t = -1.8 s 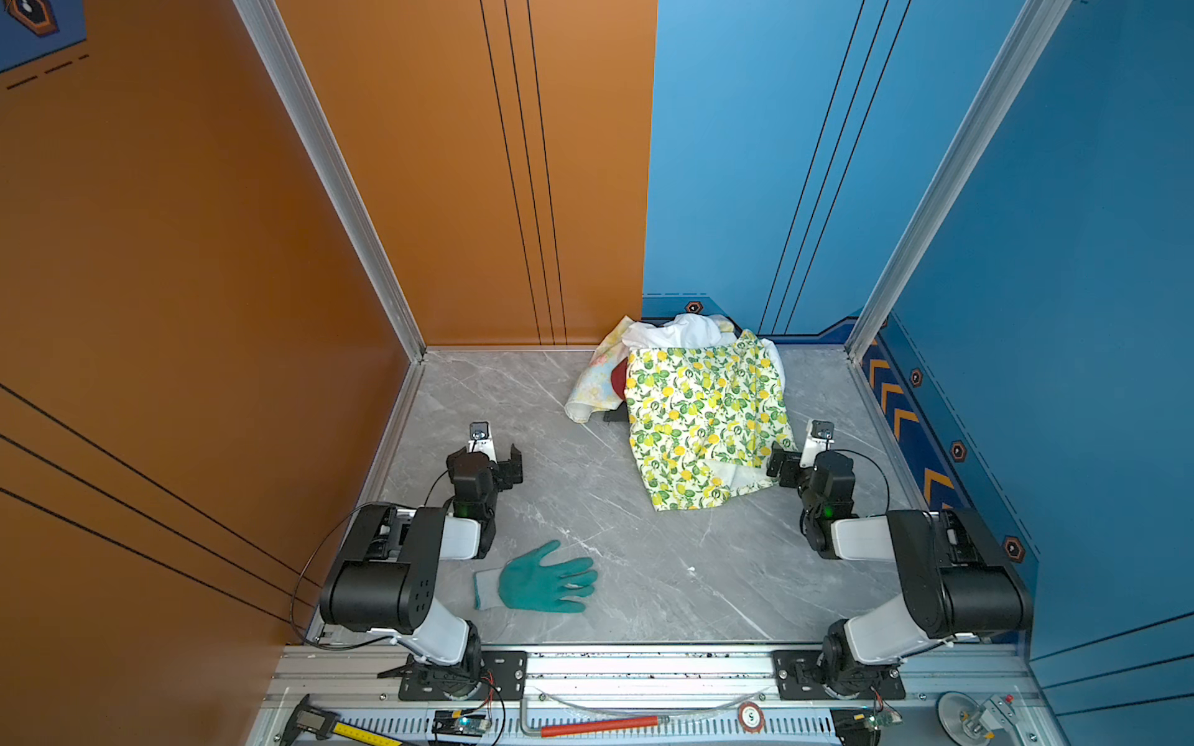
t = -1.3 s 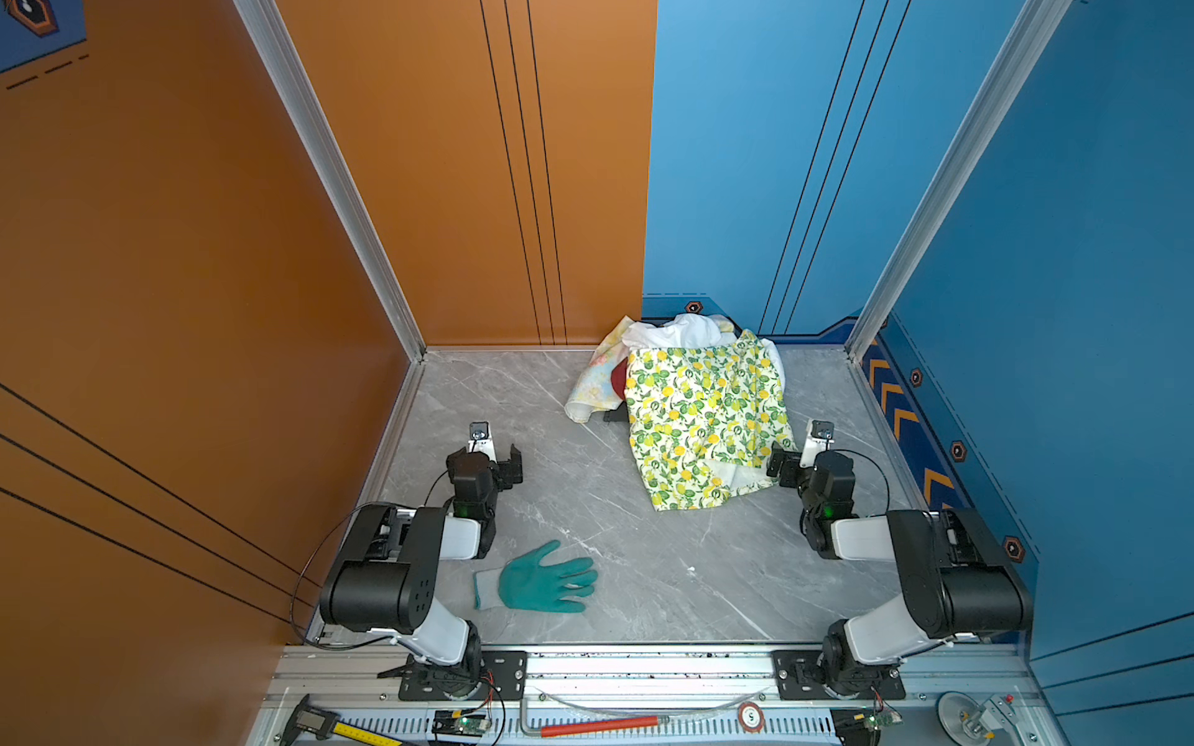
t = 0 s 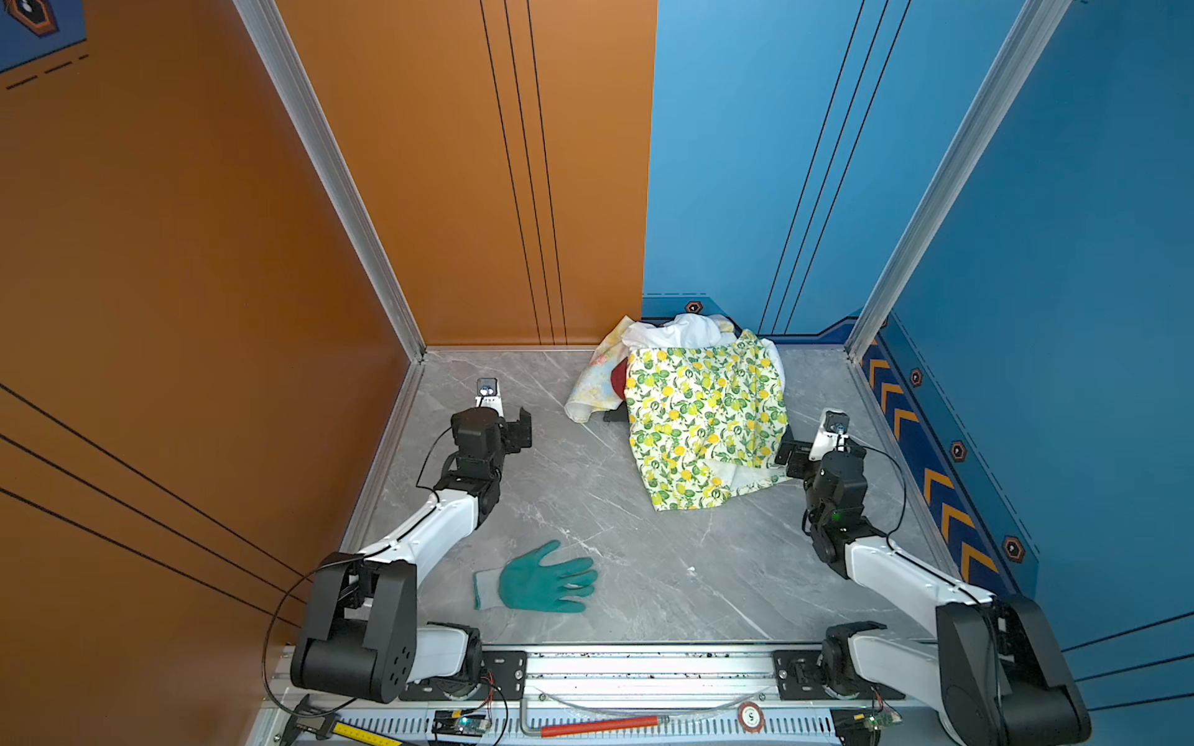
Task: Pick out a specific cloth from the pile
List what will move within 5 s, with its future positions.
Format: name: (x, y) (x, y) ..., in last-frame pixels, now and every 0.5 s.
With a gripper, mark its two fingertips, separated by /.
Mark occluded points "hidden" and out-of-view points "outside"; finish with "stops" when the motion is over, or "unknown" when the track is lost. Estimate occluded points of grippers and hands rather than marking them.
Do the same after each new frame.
dark red cloth: (634, 377) (634, 377) (634, 377) (634, 377) (634, 377) (634, 377) (634, 376) (635, 370) (638, 361) (650, 344) (665, 330)
white cloth: (683, 336) (683, 336) (683, 336) (683, 336) (683, 336) (683, 336) (683, 336) (683, 336) (684, 335) (693, 329) (702, 321)
robot's left gripper: (475, 412)/(522, 411) (515, 392)/(555, 378) (589, 394)/(608, 365) (610, 381)/(617, 355) (614, 384)/(619, 361) (619, 387)/(623, 365) (626, 376)/(627, 372) (629, 366)/(629, 365) (630, 347)/(631, 346) (640, 316)/(640, 315) (651, 282)/(652, 281)
robot's right gripper: (788, 428)/(840, 435) (772, 401)/(826, 407) (710, 426)/(758, 411) (692, 438)/(734, 409) (687, 435)/(726, 404) (687, 435)/(726, 404) (689, 434)/(729, 403) (702, 427)/(745, 398) (712, 420)/(757, 395) (717, 416)/(763, 394) (723, 410)/(770, 392)

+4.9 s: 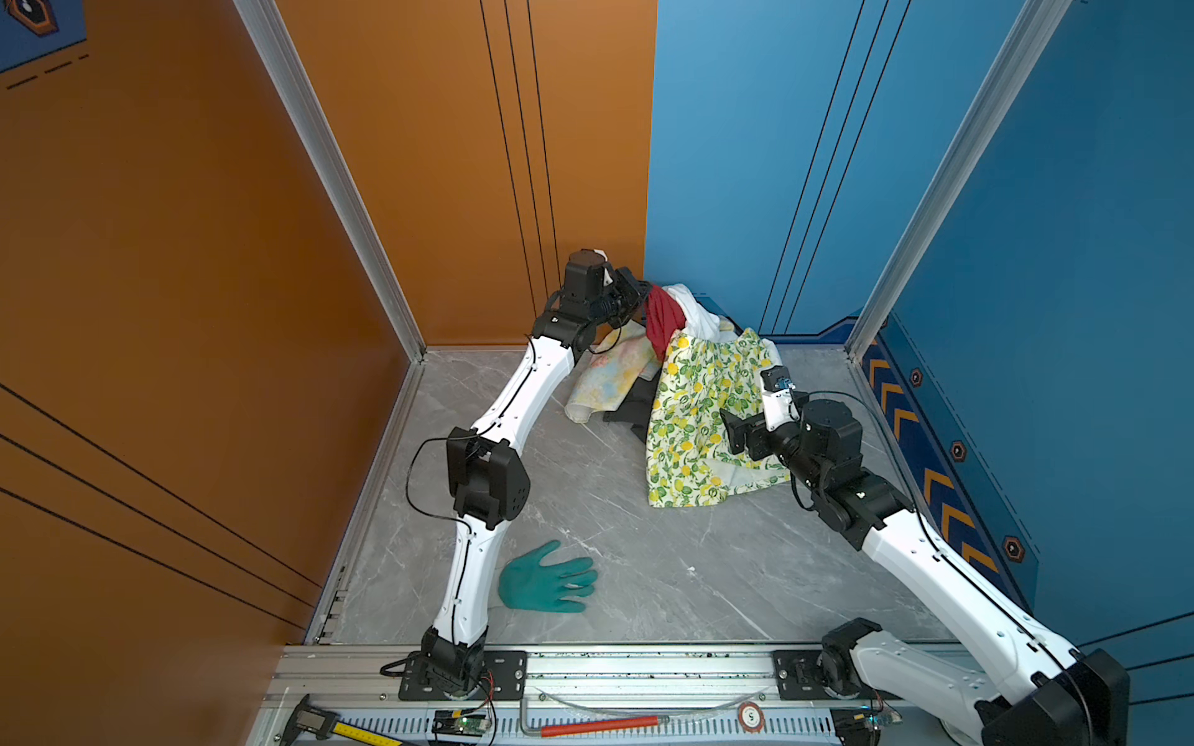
dark red cloth: (664, 330) (667, 328) (664, 326) (632, 323) (579, 328) (534, 344) (472, 356) (452, 358) (439, 345) (441, 378) (445, 425)
white cloth: (701, 321) (706, 322) (709, 326) (701, 334) (686, 341) stops
robot's left gripper: (649, 286)/(650, 285) (655, 277)/(656, 277) (651, 258)/(651, 258) (624, 233)/(625, 232) (582, 227)/(582, 226) (501, 246)/(502, 246) (432, 251)/(434, 250) (407, 256)/(408, 256) (385, 224)/(386, 223) (386, 309)/(387, 308) (386, 374)/(387, 373)
robot's right gripper: (722, 411)/(769, 392) (735, 398)/(784, 388) (734, 399)/(782, 391) (733, 400)/(780, 391) (729, 402)/(776, 393) (698, 414)/(742, 398) (650, 444)/(687, 413) (639, 455)/(674, 421) (643, 441)/(679, 411) (638, 433)/(673, 404) (647, 451)/(681, 423)

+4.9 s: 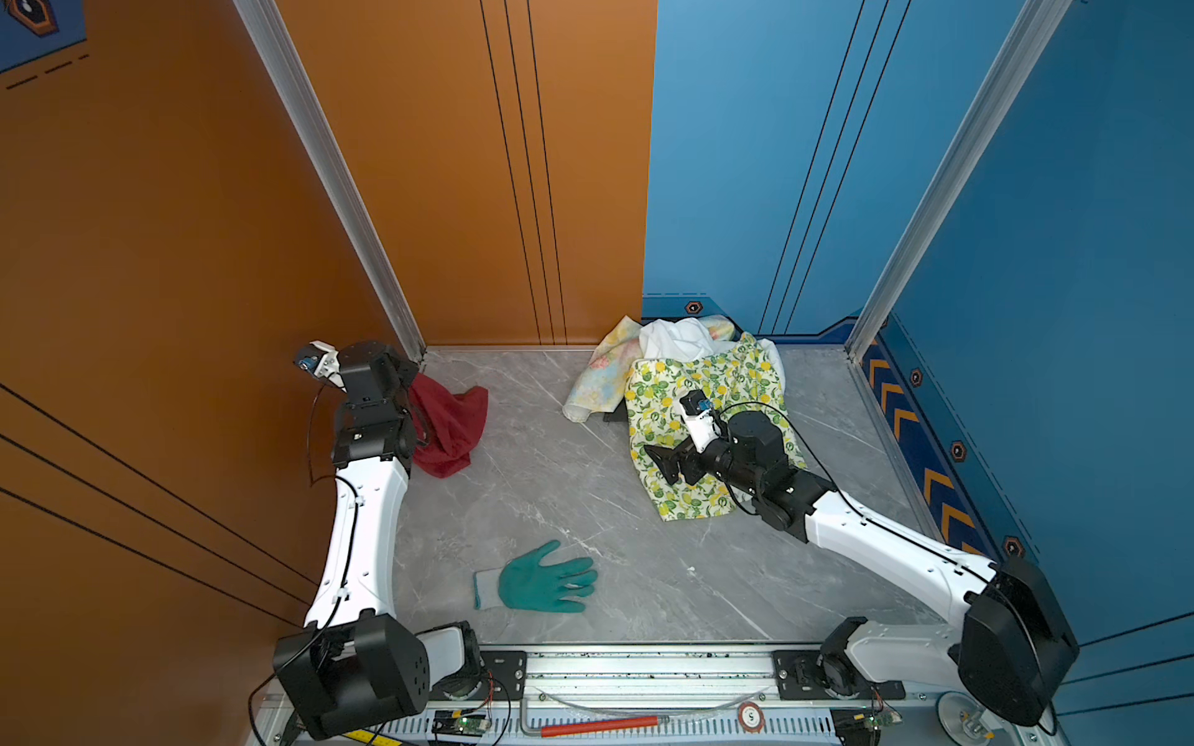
dark red cloth: (442, 421) (454, 437) (478, 370) (485, 388) (492, 389) (496, 389) (485, 393) (476, 396) (469, 401) (459, 401) (455, 401)
robot's left gripper: (381, 361)/(381, 360) (428, 371)/(429, 370) (437, 293)/(438, 292) (426, 380)/(427, 379) (483, 365)/(484, 365) (488, 389)/(489, 389) (471, 399)/(472, 398) (460, 405)/(473, 394) (458, 353)/(491, 327) (481, 365)/(527, 358) (460, 414)/(507, 409)
robot's right gripper: (646, 448)/(680, 419) (647, 461)/(681, 431) (650, 459)/(685, 430) (645, 467)/(679, 438) (644, 469)/(678, 441) (647, 470)/(680, 445) (643, 468)/(676, 443) (643, 462)/(677, 437) (663, 441)/(703, 416) (737, 412)/(787, 404) (771, 406)/(823, 407)

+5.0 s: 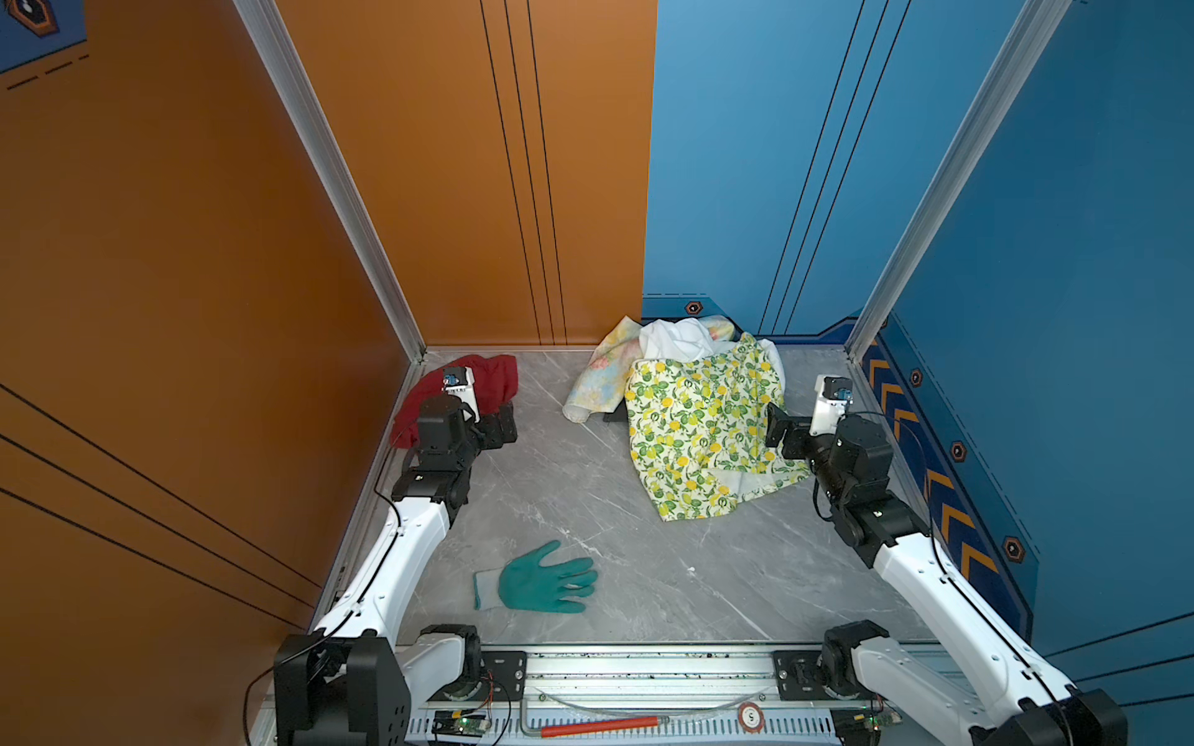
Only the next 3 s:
robot's left gripper: (462, 410)/(510, 405) (455, 455)/(499, 447) (468, 457)/(511, 454) stops
robot's right gripper: (770, 405)/(823, 406) (782, 419)/(834, 424) (790, 431)/(840, 439) (792, 435)/(841, 443) (773, 448)/(819, 452) stops

